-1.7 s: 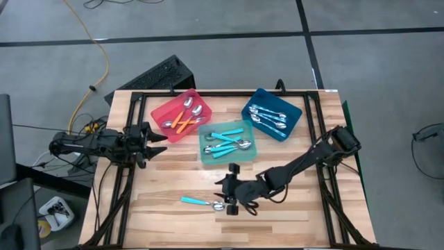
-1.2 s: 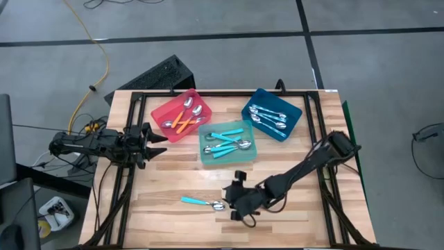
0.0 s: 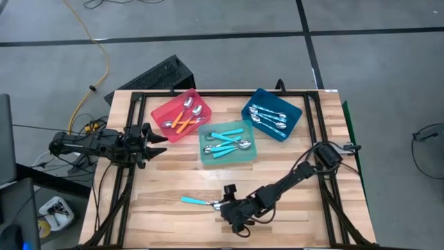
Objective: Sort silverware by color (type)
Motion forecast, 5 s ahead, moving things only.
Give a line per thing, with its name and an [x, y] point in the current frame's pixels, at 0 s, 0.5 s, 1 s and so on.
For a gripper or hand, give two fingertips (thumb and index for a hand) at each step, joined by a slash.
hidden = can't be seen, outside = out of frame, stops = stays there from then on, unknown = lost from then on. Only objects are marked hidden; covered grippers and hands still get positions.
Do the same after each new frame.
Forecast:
turquoise-handled spoon: [203, 203] [203, 203] [202, 203] [202, 199] [203, 196] [204, 190] [202, 180] [206, 160] [224, 137] [233, 128] [231, 132]
robot's right gripper: [221, 216]/[219, 203] [222, 213]/[220, 201] [220, 208]/[218, 198] [220, 205]/[219, 201] [219, 203]/[219, 202] [219, 200]/[219, 199] [218, 190]/[218, 189] [224, 170]/[224, 169] [244, 147]/[244, 147] [246, 145]/[247, 144] [250, 139]/[250, 139]

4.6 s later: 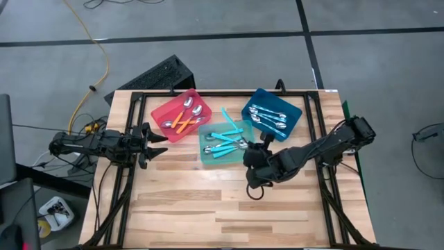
turquoise-handled spoon: [234, 126] [230, 134] [227, 141] stops
robot's right gripper: [248, 142]/[249, 141] [248, 141]/[248, 141] [245, 145]/[245, 145] [242, 150]/[242, 150] [241, 145]/[241, 145] [240, 147]/[240, 146] [243, 151]/[243, 150] [242, 148]/[242, 146] [243, 147]/[243, 142] [232, 148]/[232, 140] [229, 148]/[229, 140]

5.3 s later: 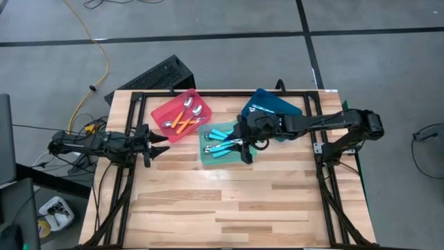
robot's left gripper: [168, 139]/[169, 147] [158, 130]/[158, 139] [157, 133]/[156, 143] [157, 131]/[156, 141] [158, 133]/[157, 143] [169, 139]/[168, 149] [173, 143]/[172, 152] stops
robot's right gripper: [225, 149]/[224, 141] [242, 145]/[239, 136] [272, 136]/[270, 127] [288, 130]/[287, 123] [282, 130]/[284, 124] [279, 134]/[280, 127] stops

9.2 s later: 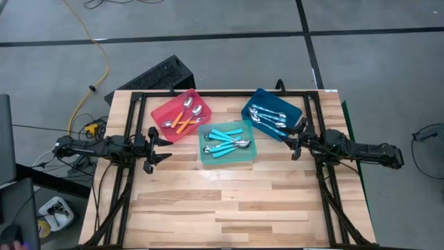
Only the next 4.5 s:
human hand: [3, 246]/[16, 242] [3, 242]/[14, 236] [2, 237]/[12, 231] [1, 234]/[11, 227] stops

